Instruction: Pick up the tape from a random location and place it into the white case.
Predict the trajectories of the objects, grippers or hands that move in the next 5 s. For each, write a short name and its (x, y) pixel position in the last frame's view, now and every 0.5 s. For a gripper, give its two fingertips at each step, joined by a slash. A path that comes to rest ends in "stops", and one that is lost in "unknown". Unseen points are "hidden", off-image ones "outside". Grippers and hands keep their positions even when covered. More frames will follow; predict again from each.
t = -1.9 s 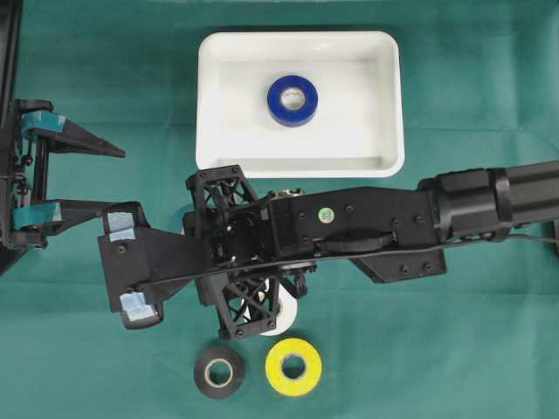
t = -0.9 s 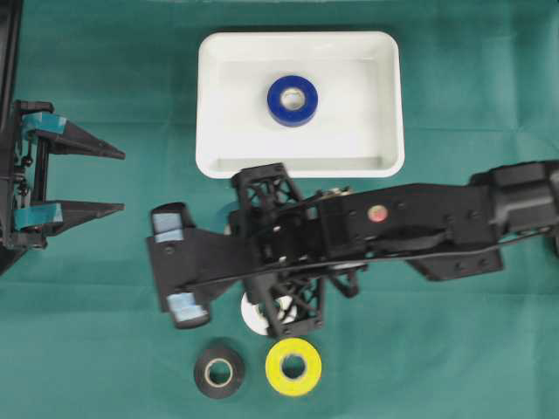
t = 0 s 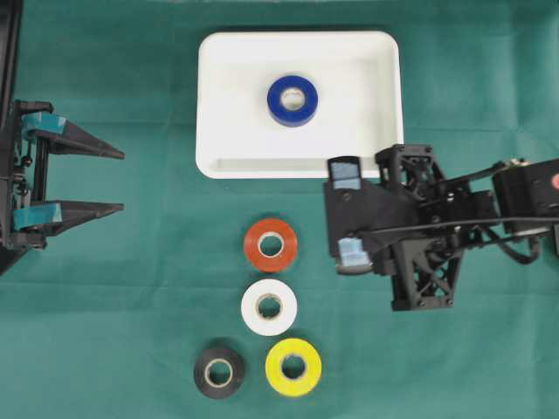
teal tape roll: hidden hidden hidden hidden (369, 56) (367, 57) (367, 57) (367, 57) (362, 76) (357, 94) (353, 108)
robot's right gripper: (361, 254)/(360, 229) (368, 251)/(368, 226) (354, 203)/(357, 179) (347, 123)/(354, 100) (350, 82)/(360, 61) (350, 81)/(360, 61) (350, 81)/(360, 61) (350, 82)/(359, 61) (336, 105)/(345, 86) (336, 121)/(345, 104) (336, 127)/(344, 110)

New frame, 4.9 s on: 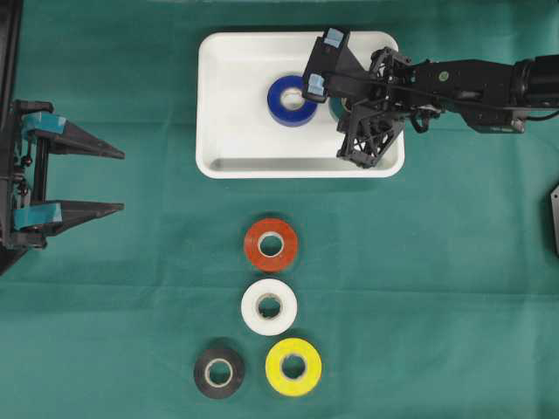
robot's left gripper: (122, 154)/(120, 210) (123, 153)/(120, 210) (122, 154)/(120, 210) (122, 154)/(120, 210) (122, 153)/(120, 210) (122, 154)/(120, 210) (122, 154)/(119, 210) (121, 154)/(119, 210) (121, 156)/(118, 212) (121, 157)/(118, 213) (121, 181)/(112, 238)
robot's right gripper: (335, 127)/(343, 111) (336, 130)/(349, 104) (328, 129)/(351, 83) (338, 90)/(364, 38) (321, 139)/(341, 83) (301, 201)/(311, 140) (337, 206)/(344, 141) (419, 201)/(421, 132) (467, 212)/(466, 148) (469, 221)/(466, 160) (469, 221)/(466, 160)

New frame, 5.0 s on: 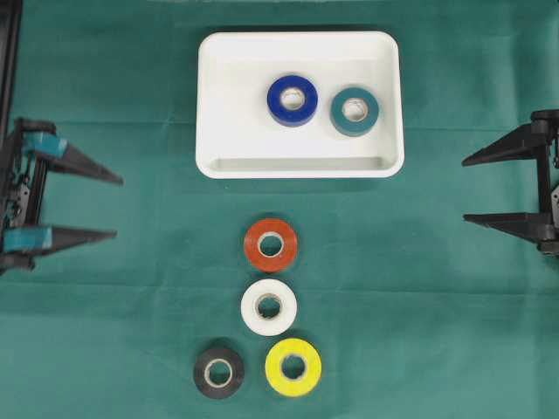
robot's left gripper: (121, 182)/(112, 239) (106, 257)/(78, 313) (119, 266)/(90, 323) (194, 300)/(167, 359) (239, 329)/(211, 388) (237, 329)/(209, 386) (237, 331)/(208, 384) (239, 331)/(210, 385) (239, 331)/(210, 385) (244, 334)/(216, 386) (245, 333)/(220, 381)

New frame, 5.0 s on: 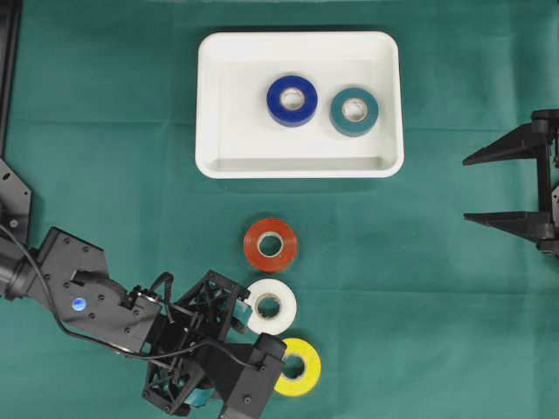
robot's left gripper: (245, 333)/(220, 381) (242, 334)/(218, 378) (239, 333)/(216, 375) (235, 343)/(222, 367) (231, 350)/(226, 360) (233, 356)/(227, 366) (230, 371)/(223, 382) (217, 376)/(210, 388) (214, 376)/(206, 388) (214, 376)/(206, 388) (223, 344)/(217, 357)

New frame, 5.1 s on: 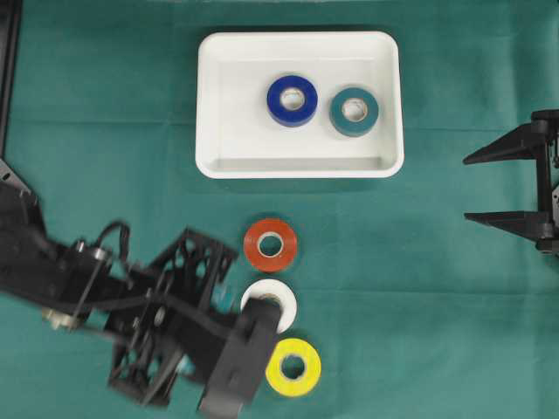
black tape roll: hidden (237, 239) (233, 180) (229, 119) (226, 82) (226, 83) (234, 99) (239, 114) (241, 119) (242, 123) (243, 125)
robot's left gripper: (227, 327)/(221, 340) (248, 209)/(246, 222) (239, 95)/(241, 106) (225, 54)/(229, 64) (224, 55)/(227, 66) (224, 56)/(227, 66) (231, 69)/(234, 79) (241, 93)/(244, 102) (239, 95)/(242, 104) (237, 76)/(253, 124) (231, 61)/(247, 110)

